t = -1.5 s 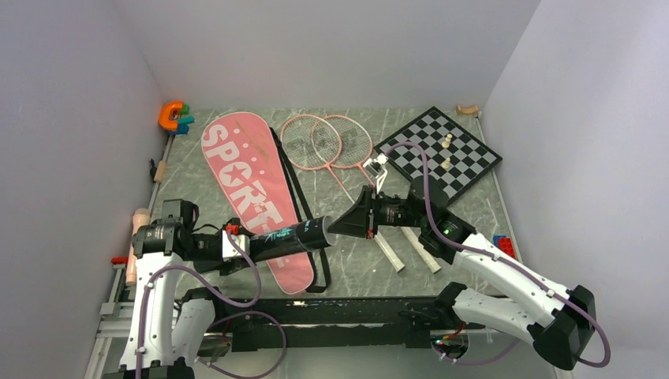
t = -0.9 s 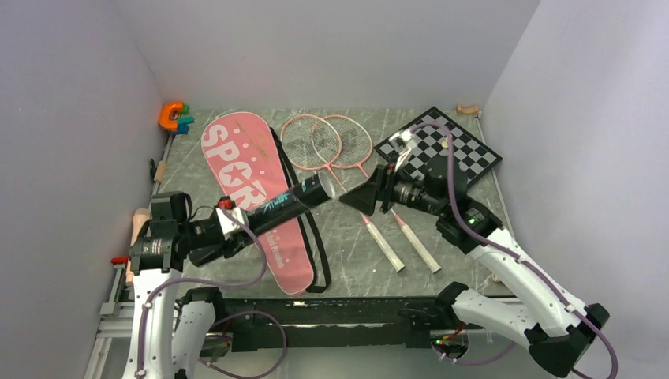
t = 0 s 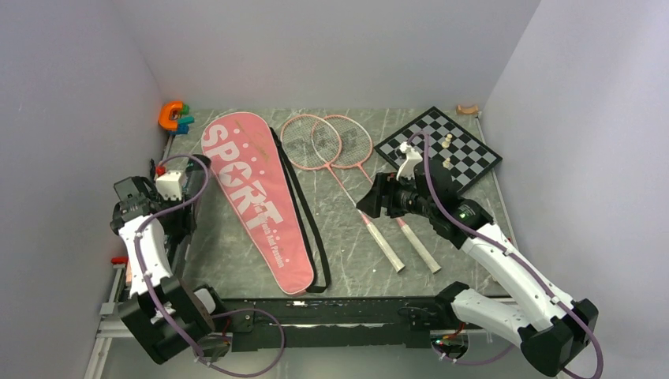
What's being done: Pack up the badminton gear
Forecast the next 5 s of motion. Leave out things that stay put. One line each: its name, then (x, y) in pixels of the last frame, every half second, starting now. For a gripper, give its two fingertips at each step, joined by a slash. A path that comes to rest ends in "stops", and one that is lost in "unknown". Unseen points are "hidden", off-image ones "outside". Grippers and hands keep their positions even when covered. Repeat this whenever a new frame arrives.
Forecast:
robot's left gripper: (175, 225)/(196, 226) (174, 229)/(194, 228) (154, 208)/(187, 210) (209, 186)/(235, 199) (254, 190)/(278, 200) (272, 193)/(297, 203) (283, 194)/(293, 198) (290, 197)/(290, 197) (276, 173)/(276, 173) (271, 184)/(271, 184) (271, 186)/(271, 186)
robot's right gripper: (358, 204)/(378, 202) (357, 209)/(377, 207) (350, 209)/(373, 208) (343, 209)/(366, 209) (354, 208)/(376, 210) (353, 208)/(376, 210) (349, 207)/(372, 209) (349, 207)/(371, 209) (342, 208)/(363, 209) (305, 185)/(328, 183) (283, 196)/(306, 193)

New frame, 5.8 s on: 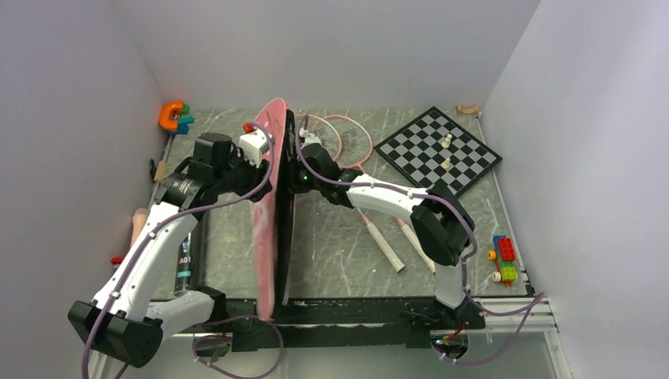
pink racket bag: (274, 204) (289, 205) (289, 203) (279, 206) (274, 211) (272, 213) (258, 209) (249, 208) (245, 212) stops
robot's left gripper: (261, 180)/(272, 187) (262, 180)/(285, 196) (271, 195)/(291, 210) (265, 195)/(270, 198) (260, 192)/(272, 198) (261, 189)/(261, 189) (244, 182)/(244, 182) (235, 183)/(235, 183) (237, 187)/(237, 187) (236, 187)/(236, 187) (231, 191)/(231, 191)
robot's right gripper: (281, 183)/(283, 183) (285, 185)/(286, 185) (283, 182)/(284, 182) (285, 183)/(286, 182) (283, 193)/(283, 193) (283, 193)/(284, 192) (279, 186)/(299, 181) (333, 171)/(360, 170) (342, 181)/(360, 179) (339, 193)/(359, 189) (337, 196)/(344, 194)

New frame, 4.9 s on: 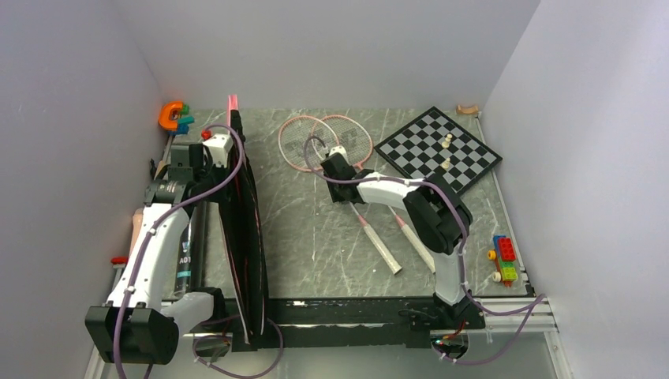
pink racket bag: (243, 216) (249, 212) (255, 208) (254, 205) (254, 204) (257, 204) (262, 204) (268, 204) (275, 202) stops
pink badminton racket: (341, 191) (346, 200) (351, 210) (350, 236) (345, 254) (334, 266) (304, 246) (288, 222) (286, 203) (281, 204) (282, 211)
robot's left gripper: (231, 191)/(231, 191) (234, 191)/(234, 191) (244, 185)/(244, 185) (252, 179)/(252, 179) (253, 178)/(253, 178) (257, 178)/(257, 178) (263, 180)/(263, 180) (271, 182)/(271, 182) stops
robot's right gripper: (337, 195)/(345, 192) (343, 194)/(343, 194) (350, 207)/(350, 206) (356, 233)/(357, 233) (347, 256)/(347, 256) (331, 265)/(331, 265) (303, 244)/(303, 244) (286, 219)/(287, 218) (284, 193)/(284, 193) (275, 197)/(280, 195) (262, 197)/(283, 188)

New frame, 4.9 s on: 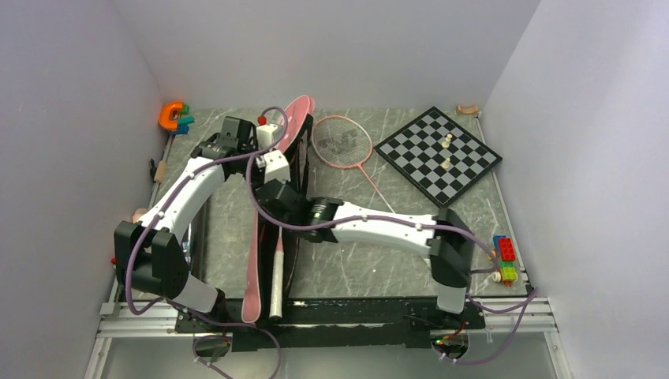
pink racket bag: (278, 204) (271, 204) (269, 204) (267, 205) (266, 205) stops
pink badminton racket: (283, 211) (275, 208) (273, 208) (271, 209) (269, 209) stops
pink badminton racket: (375, 189) (375, 189) (375, 189) (375, 189) (358, 198) (350, 210) (350, 217) (348, 217) (349, 213) (357, 215) (352, 255)
robot's left gripper: (277, 183)/(277, 183) (267, 181)/(267, 181) (265, 182)/(265, 182) (262, 183)/(262, 183) stops
robot's right gripper: (261, 199)/(280, 191) (351, 142)/(383, 143) (373, 187)/(400, 186) (373, 199)/(389, 199) (362, 205)/(365, 205) (348, 227)/(350, 227) (350, 225)/(368, 226) (345, 212)/(350, 212) (346, 211)/(347, 211) (357, 215)/(357, 215) (354, 258)/(354, 257)

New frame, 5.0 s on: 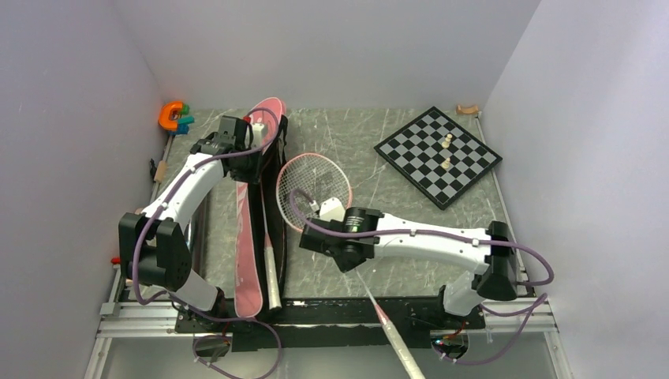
pink racket bag: (260, 205) (261, 207) (262, 207) (262, 205) (266, 205) (273, 205) (276, 207) (277, 210) stops
pink badminton racket: (264, 207) (266, 209) (268, 210) (270, 209) (274, 209) (278, 209) (282, 211) (284, 215) stops
pink badminton racket: (351, 259) (330, 266) (308, 258) (291, 231) (290, 209) (286, 206) (285, 210) (285, 214) stops
robot's left gripper: (259, 182)/(259, 182) (259, 182)/(259, 182) (261, 184)/(261, 184) (265, 185)/(265, 185) (269, 185)/(269, 185) (273, 186)/(273, 186) (274, 187)/(274, 187) stops
robot's right gripper: (352, 260)/(353, 259) (327, 261)/(327, 261) (301, 255)/(302, 254) (291, 230)/(291, 229) (288, 204)/(288, 204) (281, 193)/(282, 193) (273, 191)/(282, 193) (282, 188)/(296, 189) (297, 218)/(313, 218) (292, 216)/(302, 217) (294, 217)/(295, 217)

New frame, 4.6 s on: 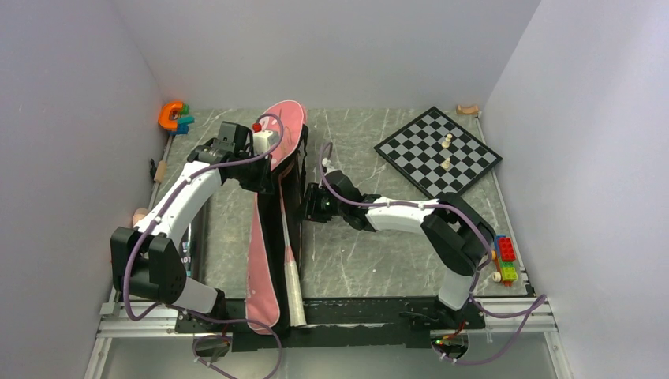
pink racket bag: (277, 210) (282, 214) (291, 215) (292, 217) (291, 216) (291, 216) (294, 220) (300, 236) stops
pink badminton racket: (284, 216) (288, 218) (295, 220) (295, 223) (293, 222) (292, 220) (293, 224) (297, 236) stops
pink badminton racket: (285, 215) (289, 217) (296, 219) (295, 222) (294, 221) (293, 220) (294, 224) (298, 236) stops
robot's left gripper: (274, 191)/(274, 191) (276, 192)/(285, 195) (288, 203)/(300, 211) (291, 214)/(302, 228) (286, 222)/(300, 238) (285, 226)/(286, 227) (286, 229)/(287, 229) (287, 239)/(288, 240) stops
robot's right gripper: (293, 216)/(300, 217) (296, 216)/(296, 216) (293, 212)/(294, 212) (291, 212)/(291, 212) (286, 209)/(286, 209) (289, 207)/(299, 210) (317, 151)/(328, 159) (323, 159)/(334, 168) (337, 170)/(347, 178) (339, 179)/(350, 186) (341, 171)/(351, 179)

